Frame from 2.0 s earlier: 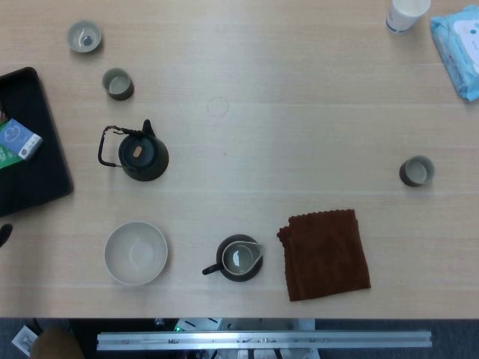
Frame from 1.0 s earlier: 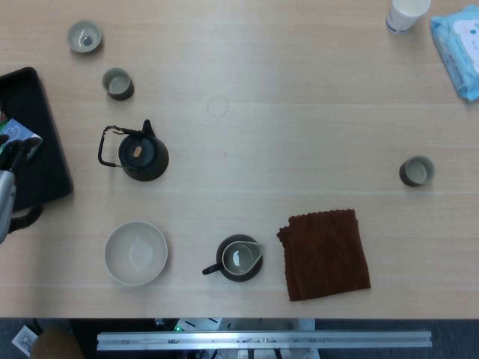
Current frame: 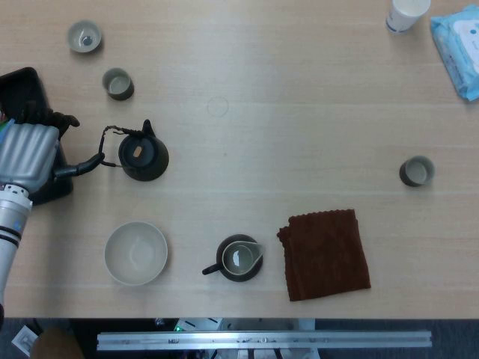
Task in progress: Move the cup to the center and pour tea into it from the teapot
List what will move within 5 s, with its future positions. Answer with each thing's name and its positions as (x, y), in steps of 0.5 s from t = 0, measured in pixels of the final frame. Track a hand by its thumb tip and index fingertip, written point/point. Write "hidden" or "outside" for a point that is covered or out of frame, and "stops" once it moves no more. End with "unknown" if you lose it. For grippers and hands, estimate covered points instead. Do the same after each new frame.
black teapot: (142, 155) (144, 156) (149, 159) (164, 170) (168, 174) (168, 174) (168, 174) (168, 174) (169, 171) (169, 167) (169, 167)
left robot hand: (102, 156)/(77, 124) (113, 156)/(88, 127) (132, 159)/(110, 130) (147, 170)/(134, 135) (117, 185)/(135, 128) (120, 181)/(137, 124) (116, 165)/(132, 107) (123, 182)/(141, 125) (131, 170)/(149, 113) (128, 160)/(143, 99) (129, 161)/(141, 97)

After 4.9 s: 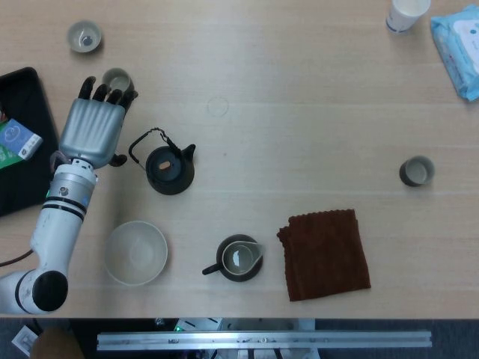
black teapot: (169, 167) (169, 167) (169, 167) (157, 167) (153, 167) (149, 162) stops
left robot hand: (125, 159)/(136, 94) (146, 170)/(161, 107) (147, 164)/(160, 101) (132, 155)/(147, 94) (129, 144)/(146, 84) (131, 135)/(149, 76) (139, 136)/(159, 77) (139, 150)/(153, 88) (163, 128)/(138, 95) (160, 126)/(135, 108) (166, 137)/(142, 117)

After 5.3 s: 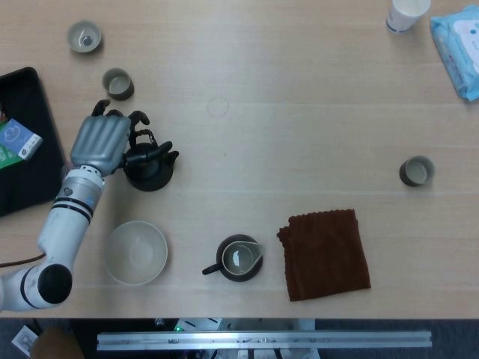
black teapot: (148, 164) (150, 168) (150, 168) (150, 168) (150, 167) (150, 162) (146, 153) stops
left robot hand: (170, 144)/(147, 123) (169, 187)/(148, 155) (132, 201)/(147, 137) (129, 197)/(144, 135) (137, 201)/(154, 137) (139, 193)/(154, 129) (123, 182)/(136, 119) (121, 189)/(131, 134) (128, 198)/(137, 156) (132, 202)/(141, 162) (134, 206)/(142, 165)

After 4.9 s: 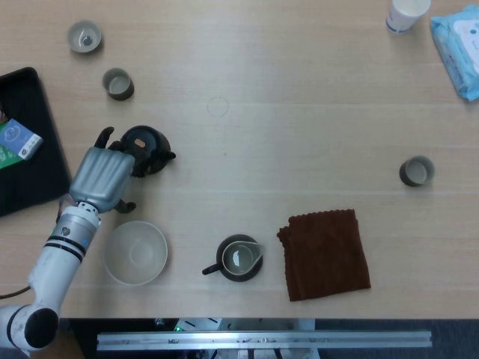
black teapot: (144, 151) (144, 151) (143, 152) (141, 155) (140, 158) (142, 159) (142, 160) (139, 165) (128, 158) (113, 142) (107, 137)
left robot hand: (134, 205)/(142, 165) (132, 211)/(140, 169) (127, 215)/(136, 176) (128, 216)/(136, 181) (132, 218)/(138, 190) (138, 212)/(138, 193) (148, 199)/(138, 184) (165, 184)/(138, 168) (155, 156)/(124, 147) (140, 132)/(106, 124) (128, 123)/(100, 121)

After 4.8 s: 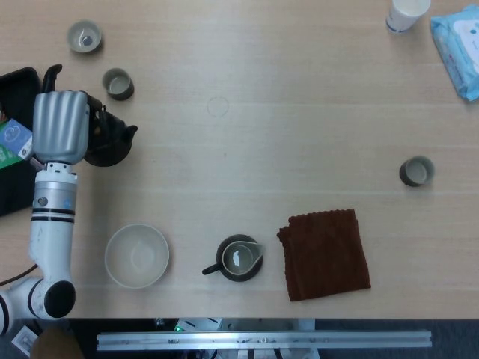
black teapot: (107, 138) (106, 136) (108, 144) (111, 152) (111, 153) (107, 159) (103, 160) (97, 161) (89, 160) stops
small grey teacup: (417, 171) (417, 171) (417, 171) (417, 171) (417, 171) (417, 171) (417, 171) (416, 171) (409, 169) (360, 161) (288, 163)
left robot hand: (132, 129)/(100, 122) (119, 113)/(100, 120) (122, 122)/(103, 128) (126, 129)/(107, 134) (126, 131)/(105, 135) (122, 136)/(101, 141) (117, 138)/(95, 142) (110, 138)/(87, 142) (101, 137)/(78, 142) (101, 137)/(77, 141) (103, 142)/(80, 144)
right robot hand: outside outside outside outside (478, 196)/(472, 142) (467, 197)/(446, 145) (452, 195)/(431, 148) (435, 189)/(416, 150) (421, 183)/(405, 151) (373, 174)/(357, 144) (301, 174)/(282, 145)

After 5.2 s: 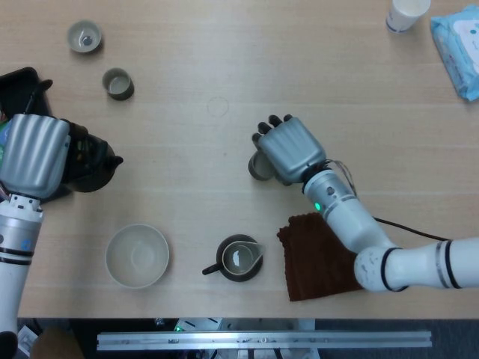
black teapot: (87, 162) (77, 162) (74, 163) (75, 163) (84, 161) (121, 156) (140, 151) (153, 150) (173, 151) (187, 149) (197, 150)
small grey teacup: (263, 165) (245, 163) (233, 168) stops
left robot hand: (104, 144)/(82, 145) (100, 147)/(77, 147) (97, 147)/(74, 148) (99, 147)/(76, 148) (109, 148)/(86, 146) (147, 149)/(127, 145) (169, 145)/(152, 142) (184, 144)/(168, 141) (205, 146)/(191, 144) (217, 147)/(205, 144) (225, 150)/(215, 147)
right robot hand: (277, 176)/(257, 147) (258, 173)/(237, 145) (245, 177)/(222, 149) (250, 173)/(222, 139) (279, 160)/(247, 115) (380, 137)/(351, 81) (447, 159)/(424, 98) (476, 178)/(463, 114) (478, 179)/(474, 117) outside outside

